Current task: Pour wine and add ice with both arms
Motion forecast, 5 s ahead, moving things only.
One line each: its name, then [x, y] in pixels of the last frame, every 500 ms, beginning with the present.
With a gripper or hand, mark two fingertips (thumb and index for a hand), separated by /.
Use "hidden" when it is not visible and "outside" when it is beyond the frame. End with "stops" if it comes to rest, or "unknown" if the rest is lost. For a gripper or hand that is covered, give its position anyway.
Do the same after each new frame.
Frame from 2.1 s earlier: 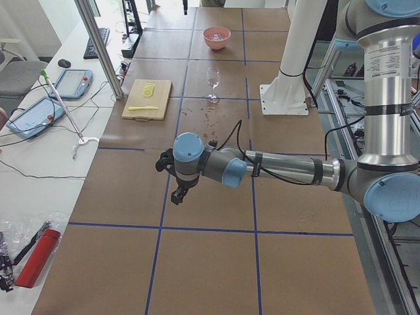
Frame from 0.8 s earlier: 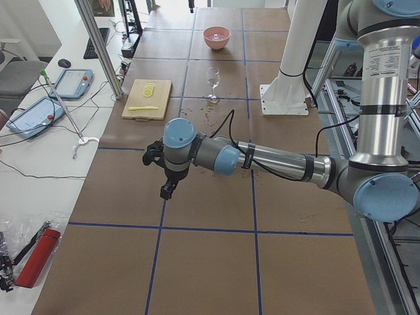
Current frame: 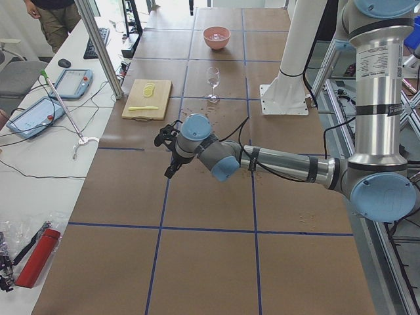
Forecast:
hand on the left: [37, 14]/[36, 18] [36, 42]/[34, 47] [34, 71]/[31, 75] [32, 85]/[30, 90] [37, 82]/[36, 85] [48, 73]/[50, 71] [60, 64]/[63, 57] [63, 63]/[67, 58] [65, 62]/[71, 60] stops
hand on the right: outside outside outside outside outside outside [49, 57]/[55, 55] [49, 57]/[55, 56] [49, 58]/[55, 56] [49, 58]/[55, 56] [70, 46]/[76, 44]
robot's left gripper: [170, 175]/[183, 159] [193, 167]/[202, 151] [209, 163]/[218, 147] [219, 161]/[226, 146] [225, 161]/[230, 146] [219, 160]/[223, 146] [216, 159]/[219, 146] [215, 161]/[218, 148] [212, 161]/[215, 149] [210, 161]/[212, 150] [209, 159]/[211, 150]

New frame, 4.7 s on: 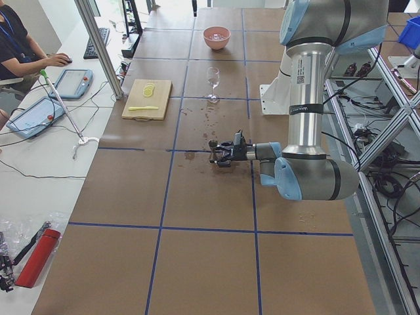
steel jigger: [213, 150] [213, 150] [212, 149] [210, 128] [210, 99] [212, 85] [214, 70] [213, 71] [211, 72] stops
hand on the right: [49, 58]/[55, 56] [82, 40]/[87, 38] [87, 39]/[93, 37] [88, 39]/[94, 37] [87, 41]/[93, 38] [85, 43]/[92, 41] [83, 46]/[90, 44] stops
robot's left gripper: [210, 161]/[212, 149] [208, 157]/[210, 150] [208, 152]/[208, 149] [206, 129]/[206, 126] [206, 94]/[207, 91] [210, 75]/[211, 73] [210, 73]/[211, 71] [208, 74]/[210, 74] [206, 75]/[208, 76] [204, 74]/[206, 75] [202, 74]/[204, 77]

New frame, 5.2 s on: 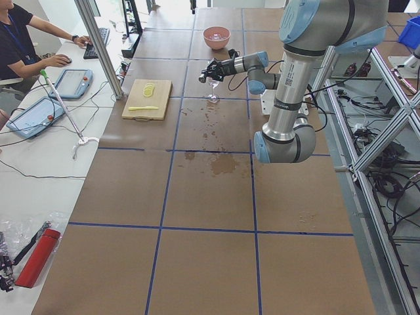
steel jigger: [207, 72] [207, 71] [207, 70] [206, 85] [206, 106] [206, 129] [207, 147] [207, 152] [207, 157] [211, 158] [214, 159]
robot's left gripper: [201, 74]/[203, 76] [201, 73]/[203, 76] [201, 71]/[202, 74] [200, 84]/[202, 85] [201, 108]/[203, 107] [202, 135]/[204, 133] [204, 154]/[205, 151] [205, 160]/[206, 156] [205, 161]/[206, 157] [207, 161]/[208, 157] [207, 163]/[210, 153]

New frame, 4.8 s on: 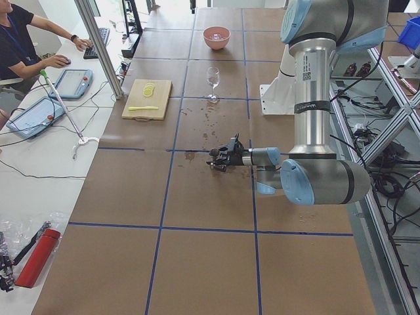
clear ice cube: [217, 37] [217, 37] [217, 37] [217, 37] [217, 37] [217, 37] [217, 37] [217, 37] [214, 36] [211, 34] [207, 31]
hand on the left: [64, 62]/[70, 61] [64, 62]/[70, 61] [64, 62]/[70, 61] [65, 62]/[70, 61] [65, 62]/[70, 61] [65, 62]/[70, 61] [65, 62]/[70, 61] [65, 62]/[71, 61] [63, 60]/[69, 59] [61, 58]/[66, 56] [58, 56]/[62, 53]
hand on the right: [82, 50]/[90, 47] [77, 49]/[85, 46] [72, 48]/[80, 45] [62, 52]/[68, 50] [50, 58]/[55, 56] [48, 58]/[54, 57] [48, 58]/[54, 57] [48, 58]/[54, 56] stops
robot's left gripper: [207, 162]/[209, 155] [208, 165]/[212, 150] [211, 166]/[217, 152] [221, 172]/[228, 158] [229, 188]/[239, 175] [227, 200]/[239, 186] [227, 214]/[238, 197] [226, 215]/[237, 197] [226, 214]/[236, 196] stops
robot's right gripper: [193, 14]/[192, 9] [193, 14]/[192, 9] [194, 14]/[192, 10] [194, 13]/[193, 10] [204, 17]/[204, 14] [212, 27]/[213, 23] [215, 36]/[218, 31] [216, 38]/[218, 33] [217, 39]/[218, 36] [215, 31]/[216, 30] [207, 26]/[208, 26]

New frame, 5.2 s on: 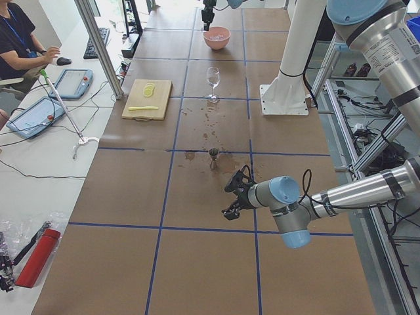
clear ice cube: [205, 30] [211, 47] [216, 62] [216, 64] [215, 66] [214, 73] [213, 81] stops
hand on the left: [56, 55]/[60, 51] [53, 52]/[57, 52] [50, 49]/[55, 53] [51, 47]/[56, 51] [52, 45]/[58, 48] [52, 44]/[58, 47] [48, 42]/[55, 47] [34, 39]/[42, 44] [20, 35]/[29, 41] [16, 34]/[26, 40] [16, 35]/[26, 41]
hand on the right: [47, 54]/[52, 56] [46, 53]/[51, 57] [46, 52]/[50, 59] [49, 49]/[55, 53] [52, 46]/[59, 47] [55, 44]/[62, 44] stops
robot's left gripper: [223, 212]/[234, 195] [221, 211]/[232, 194] [221, 211]/[232, 193] [220, 211]/[231, 193] [220, 211]/[231, 193] [220, 211]/[231, 193] [220, 211]/[231, 193] [219, 212]/[229, 194] [208, 217]/[218, 199] [185, 215]/[195, 196] [169, 209]/[179, 187]
robot's right gripper: [205, 30]/[207, 30] [211, 48]/[213, 48] [217, 64]/[219, 64] [218, 67]/[220, 67] [217, 69]/[218, 68] [215, 68]/[217, 68] [212, 65]/[217, 64] [200, 40]/[206, 39] [195, 14]/[199, 11] outside outside

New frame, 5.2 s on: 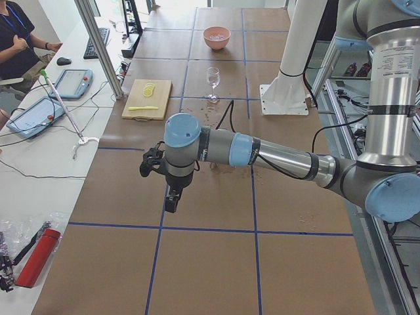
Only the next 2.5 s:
robot's left gripper: [172, 210]/[182, 187] [187, 215]/[195, 191] [191, 217]/[200, 194] [198, 222]/[204, 199] [201, 223]/[207, 200] [196, 222]/[203, 199]

